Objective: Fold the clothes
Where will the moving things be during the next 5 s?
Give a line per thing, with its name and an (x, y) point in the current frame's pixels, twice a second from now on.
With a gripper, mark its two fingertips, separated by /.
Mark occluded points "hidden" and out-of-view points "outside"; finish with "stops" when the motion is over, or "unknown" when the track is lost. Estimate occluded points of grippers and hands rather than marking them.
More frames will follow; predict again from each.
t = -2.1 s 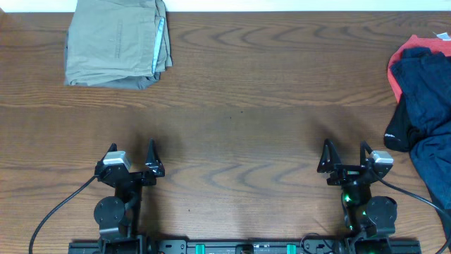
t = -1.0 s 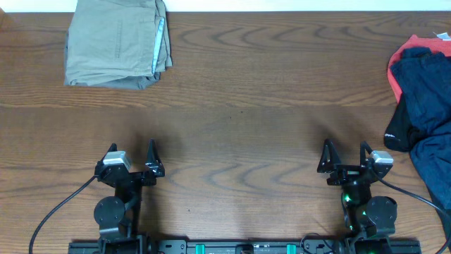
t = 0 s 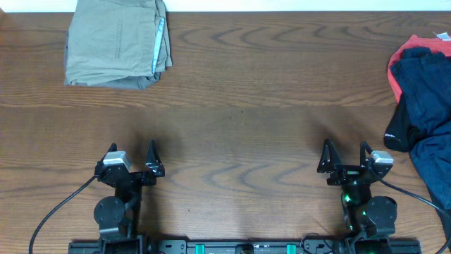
robot's right gripper: (328, 139)/(361, 142) (333, 135)/(366, 137) (332, 135)/(360, 135) (332, 136)/(362, 130) (354, 103)/(397, 105) (370, 46)/(415, 56) (392, 52)/(433, 59) (401, 87)/(439, 86) (403, 98)/(435, 95) (420, 99)/(429, 99) (425, 99)/(426, 99)

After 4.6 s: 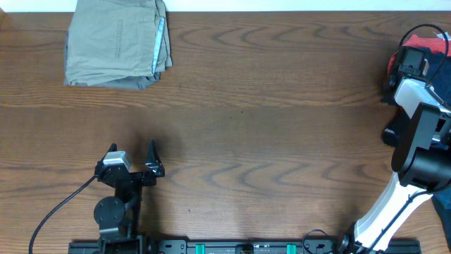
dark blue shorts: (431, 120) (431, 120) (419, 100) (373, 72) (289, 79) (254, 96) stops
robot's right gripper: (422, 99)/(427, 99) (425, 99)/(425, 99) outside (409, 31)/(409, 31) (258, 53)/(258, 53) (209, 83)/(243, 74) (293, 68)/(331, 70) (295, 105)/(331, 106) (292, 125)/(317, 123) (298, 124)/(305, 123) (307, 127)/(307, 127)

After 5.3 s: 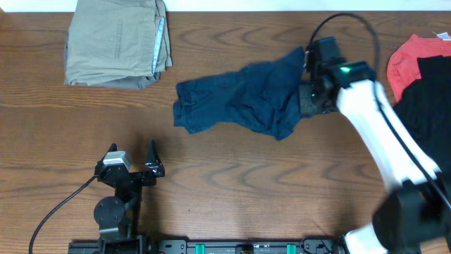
dark blue shorts: (249, 97) (255, 100) (260, 103) (262, 104) (262, 105) (265, 111) (268, 117) stops
robot's left gripper: (118, 145)/(153, 141) (118, 145)/(153, 141) (118, 145)/(153, 141) (141, 142)/(173, 146) (164, 148)/(190, 157) (168, 135)/(192, 136) (177, 144)/(198, 141) (189, 139)/(211, 140) (191, 134)/(212, 136) (204, 136)/(214, 138) (208, 134)/(209, 134)
robot's right gripper: (314, 104)/(314, 104) (317, 93)/(317, 93) (316, 83)/(316, 83) (312, 81)/(312, 81) (312, 81)/(313, 81) (312, 81)/(314, 81) (312, 81)/(315, 81) (309, 82)/(313, 83) (308, 83)/(312, 83) (308, 84)/(312, 84) (306, 86)/(314, 86)

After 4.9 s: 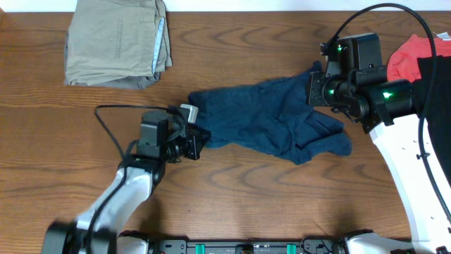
dark blue shorts: (269, 116) (263, 124) (256, 131) (249, 139) (249, 139) (249, 139) (250, 138) (252, 134) (257, 127) (264, 117) (271, 122)
robot's left gripper: (209, 133)/(210, 133) (199, 165)/(200, 165) (179, 170)/(198, 165) (172, 168)/(191, 163) (170, 168)/(189, 163) (170, 168)/(189, 163) (169, 167)/(189, 163) (169, 167)/(189, 162) (165, 167)/(191, 161) (171, 161)/(199, 155) (165, 161)/(193, 152)
robot's right gripper: (307, 85)/(313, 86) (296, 88)/(312, 90) (274, 86)/(298, 89) (247, 102)/(270, 98) (237, 114)/(261, 107) (243, 118)/(260, 113) (255, 114)/(255, 114) (262, 96)/(262, 96) (268, 94)/(268, 94) (269, 86)/(269, 86) (286, 107)/(286, 107)

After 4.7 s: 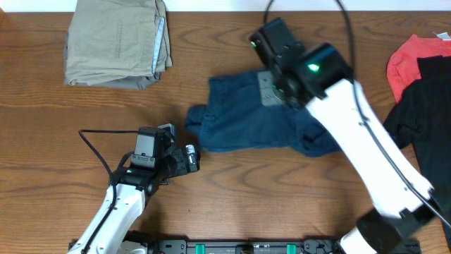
dark blue shorts: (266, 113) (275, 129) (283, 145) (287, 151) (288, 151) (289, 151) (289, 151) (290, 151) (283, 148) (272, 145) (254, 145)
robot's left gripper: (171, 161)/(199, 155) (163, 161)/(192, 151) (163, 161)/(192, 151) (168, 157)/(196, 147) (193, 128)/(220, 132) (219, 106)/(243, 120) (241, 112)/(261, 124) (253, 120)/(265, 128) (260, 128)/(261, 128) (201, 123)/(201, 123) (178, 131)/(178, 131)
robot's right gripper: (282, 90)/(282, 90) (272, 129)/(272, 129) (276, 147)/(298, 145) (285, 130)/(328, 131) (315, 95)/(356, 105) (312, 97)/(353, 104) (312, 97)/(353, 104) (311, 97)/(352, 104) (311, 100)/(351, 106) (305, 102)/(344, 108) (268, 133)/(299, 124)

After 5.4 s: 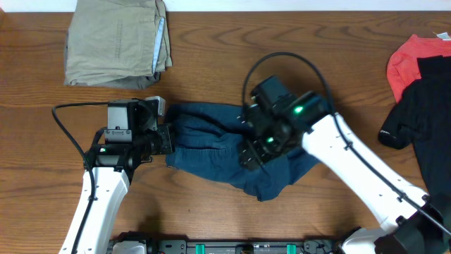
dark blue shorts: (249, 145) (249, 145) (249, 145) (252, 136) (254, 126) (256, 118) (254, 122) (249, 125) (242, 99) (240, 109) (240, 109)
robot's left gripper: (174, 133)/(175, 133) (174, 134)/(175, 134) (174, 136)/(175, 136) (174, 136)/(175, 136) (174, 135)/(175, 135) (161, 115)/(162, 115) (143, 111)/(144, 112) (129, 117)/(130, 117) (135, 48)/(142, 47) (142, 89)/(174, 80) (127, 109)/(163, 99)
robot's right gripper: (241, 163)/(266, 150) (233, 174)/(262, 160) (248, 166)/(265, 159) (262, 156)/(264, 155) (278, 149)/(278, 149) (346, 107)/(346, 107) (393, 109)/(393, 109) (408, 100)/(408, 100) (357, 36)/(371, 42) (309, 57)/(345, 68) (310, 72)/(348, 82)

